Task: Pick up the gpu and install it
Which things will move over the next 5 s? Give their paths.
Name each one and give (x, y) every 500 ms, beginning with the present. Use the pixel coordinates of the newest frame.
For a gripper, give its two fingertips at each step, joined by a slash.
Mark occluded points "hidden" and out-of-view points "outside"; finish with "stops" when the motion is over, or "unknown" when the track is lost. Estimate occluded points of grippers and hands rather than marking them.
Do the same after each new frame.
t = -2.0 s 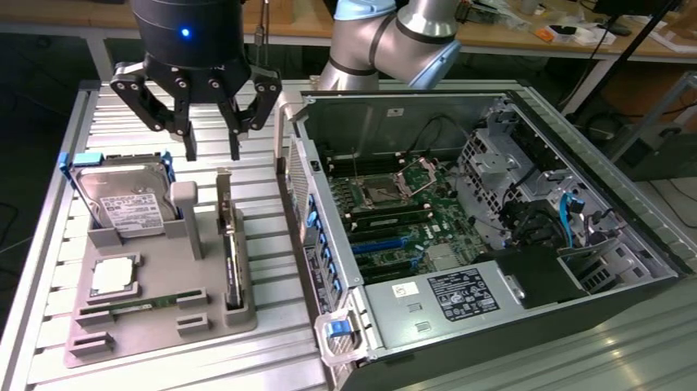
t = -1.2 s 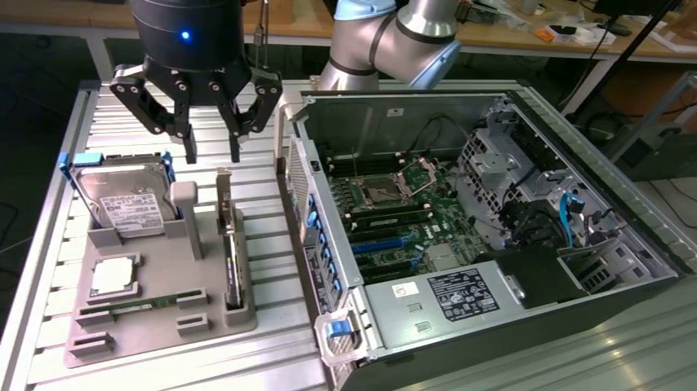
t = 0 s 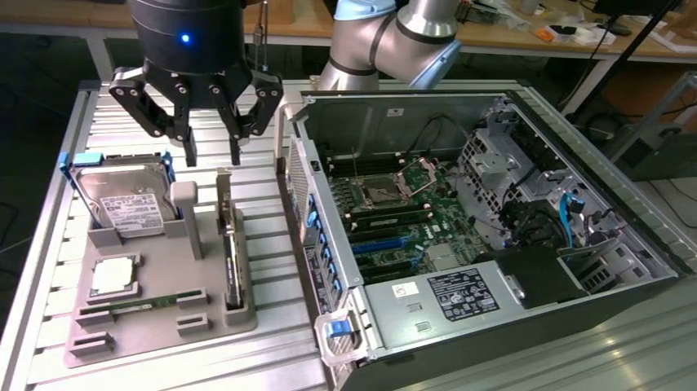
gripper: (233, 158)/(194, 159) (234, 159)/(194, 160) (234, 160)/(194, 161) (234, 161)/(194, 162) (234, 162)/(195, 163) (234, 162)/(195, 164) (234, 163)/(195, 165) (238, 169)/(199, 170) (253, 170)/(187, 173) stops

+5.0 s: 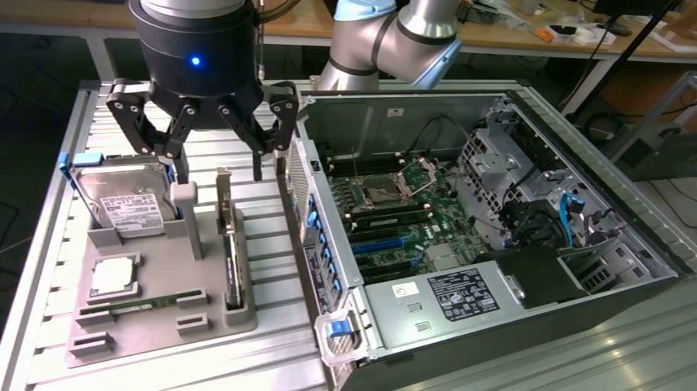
gripper: (254, 173)/(187, 176) (254, 175)/(188, 178) (254, 176)/(188, 179) (254, 178)/(189, 181) (254, 180)/(189, 183) (254, 182)/(189, 185) (254, 183)/(190, 186) stops

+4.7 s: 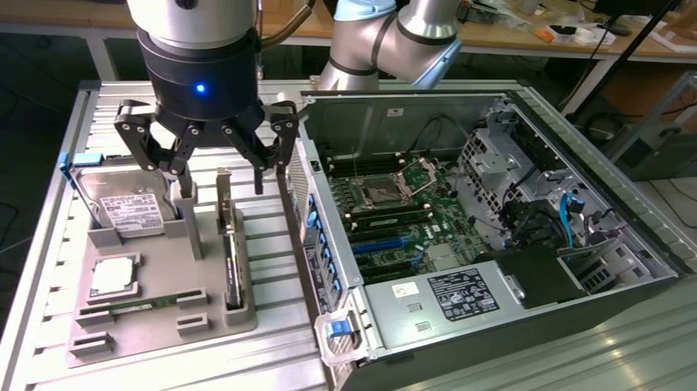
gripper: (255, 187)/(191, 190) (256, 188)/(191, 192) (257, 190)/(192, 193) (257, 192)/(193, 195) (258, 194)/(195, 198) (259, 197)/(196, 201) (260, 199)/(198, 203) (261, 202)/(199, 205) (261, 204)/(200, 208) (262, 207)/(201, 211) (262, 211)/(202, 216)

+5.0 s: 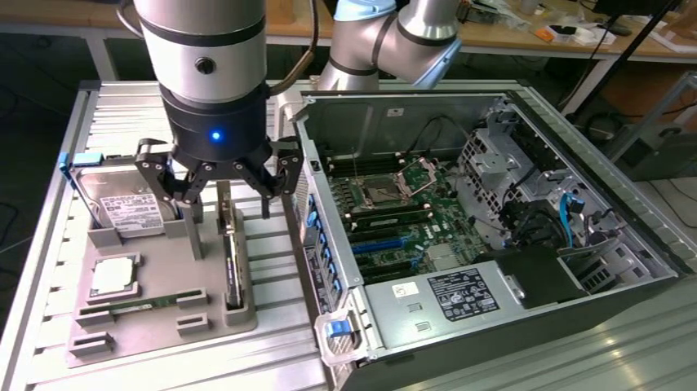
gripper: (262, 211)/(202, 216) (262, 213)/(203, 218) (262, 216)/(203, 220) (262, 218)/(204, 222) (262, 220)/(204, 224) (263, 222)/(205, 226) (263, 224)/(206, 228) (263, 226)/(206, 230) (263, 228)/(207, 232) stops

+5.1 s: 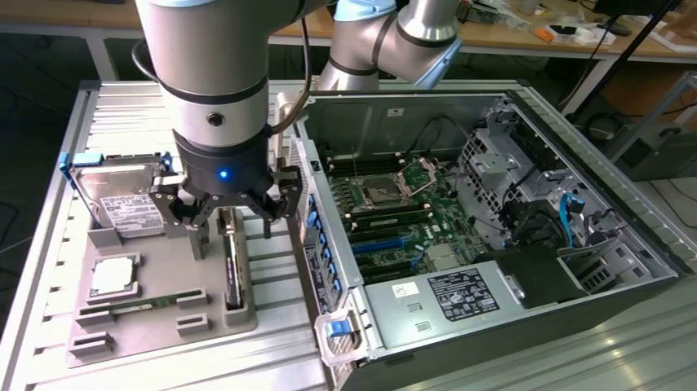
gripper: (264, 232)/(208, 236) (264, 234)/(209, 239) (264, 236)/(210, 240) (265, 238)/(210, 243) (265, 240)/(211, 245) (265, 242)/(211, 246) (264, 244)/(210, 249) (263, 246)/(210, 250) (262, 248)/(209, 252) stops

